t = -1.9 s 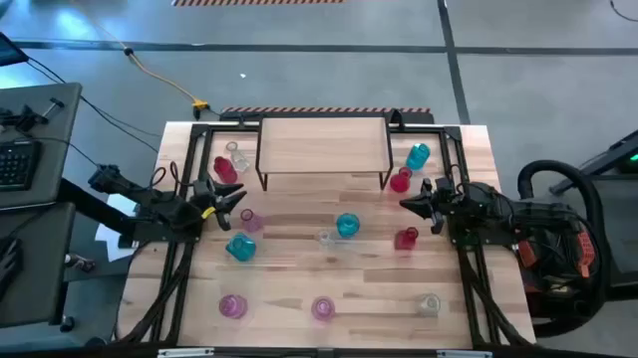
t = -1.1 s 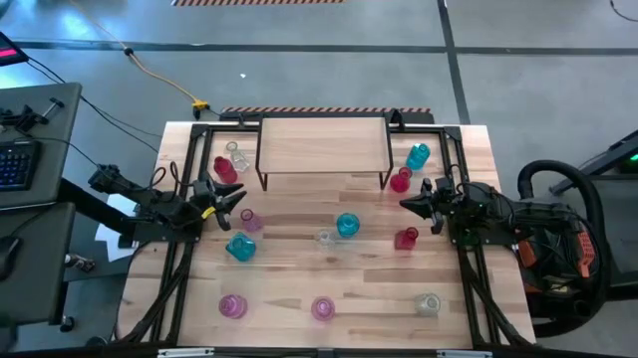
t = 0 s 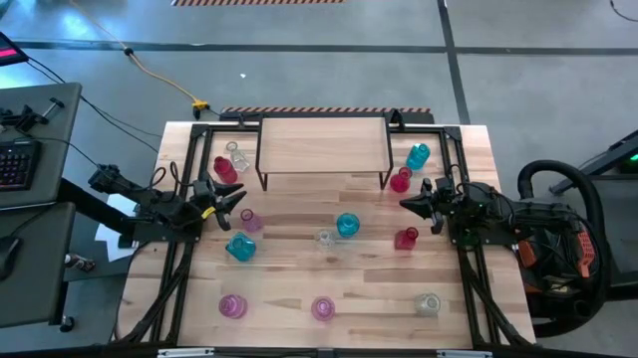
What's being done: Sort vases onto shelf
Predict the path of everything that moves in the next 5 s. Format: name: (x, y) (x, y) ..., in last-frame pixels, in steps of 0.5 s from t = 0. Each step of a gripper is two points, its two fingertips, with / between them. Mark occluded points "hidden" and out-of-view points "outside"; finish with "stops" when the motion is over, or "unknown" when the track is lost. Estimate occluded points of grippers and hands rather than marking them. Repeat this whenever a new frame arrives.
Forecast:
robot's left gripper: (244, 186)/(246, 192) (244, 185)/(246, 191) (243, 185)/(246, 191) (236, 174)/(239, 180) (239, 179)/(242, 186) (234, 205)/(237, 211) (243, 206)/(246, 211) (244, 207)/(248, 212) (245, 206)/(248, 212) (246, 209)/(247, 210) (246, 211)/(246, 211)

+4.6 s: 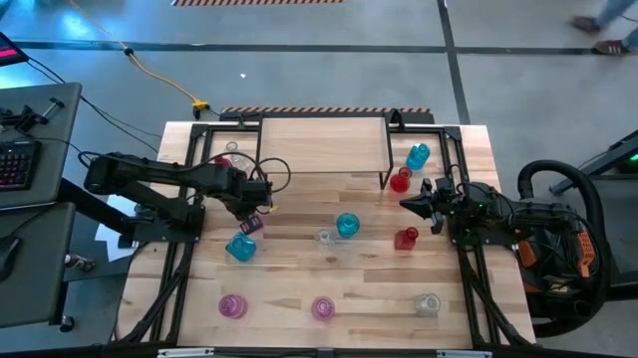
small purple glass vase: (251, 221) (251, 214) (250, 207) (251, 196) (257, 163) (264, 128) (271, 116) stops
robot's left gripper: (247, 209)/(247, 210) (245, 211)/(245, 211) (241, 207)/(241, 207) (241, 188)/(241, 188) (245, 154)/(245, 154) (254, 122)/(254, 122) (261, 110)/(261, 110) (262, 115)/(262, 115) stops

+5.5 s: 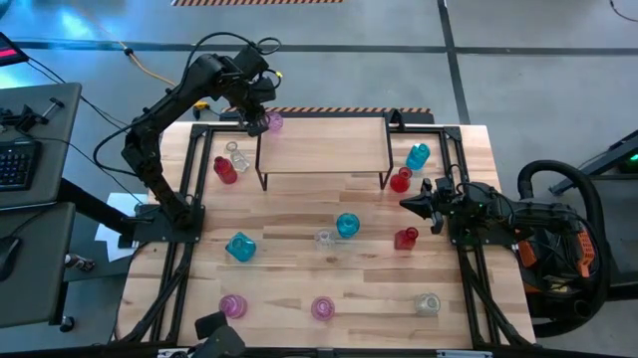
robot's left gripper: (262, 115)/(263, 116) (261, 118)/(261, 119) (261, 119)/(261, 120) (262, 120)/(262, 121) (263, 119)/(263, 120) (263, 119)/(263, 120) (263, 117)/(264, 120) (264, 112)/(265, 115) (267, 107)/(268, 110) stops

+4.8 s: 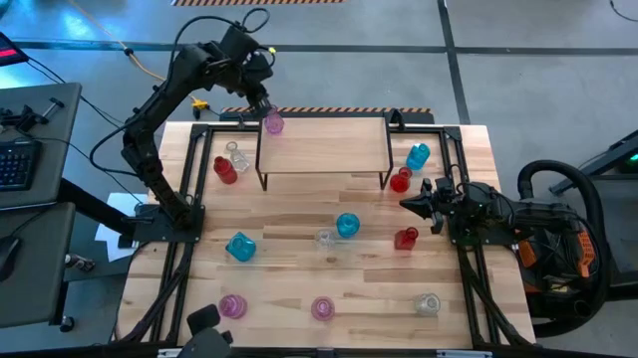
robot's left gripper: (266, 93)/(267, 96) (271, 116)/(272, 119) (282, 133)/(283, 136) (279, 154)/(280, 158) (279, 179)/(279, 183) (285, 189)/(285, 193) (291, 174)/(291, 178) (291, 160)/(292, 164) stops
robot's right gripper: (400, 203)/(400, 203) (400, 203)/(400, 203) (400, 203)/(400, 203) (400, 203)/(400, 203) (400, 203)/(400, 203) (400, 203)/(400, 203) (401, 193)/(401, 193) (402, 188)/(402, 188) (404, 185)/(404, 185) (411, 178)/(410, 175) (422, 162)/(423, 159)

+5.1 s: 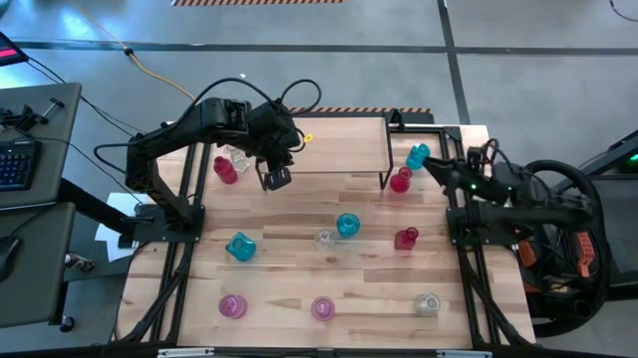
round red glass vase: (401, 181) (401, 181) (401, 181) (401, 181) (400, 181) (401, 181) (407, 176) (409, 156) (401, 134) (388, 127) (375, 119)
robot's right gripper: (422, 162)/(424, 159) (418, 172)/(426, 170) (409, 172)/(417, 171) (406, 171)/(414, 170) (405, 175)/(411, 174) (406, 174)/(407, 174) (407, 170)/(407, 170) (414, 152)/(414, 152) (411, 119)/(411, 119) (380, 102)/(380, 102) (380, 111)/(380, 111)

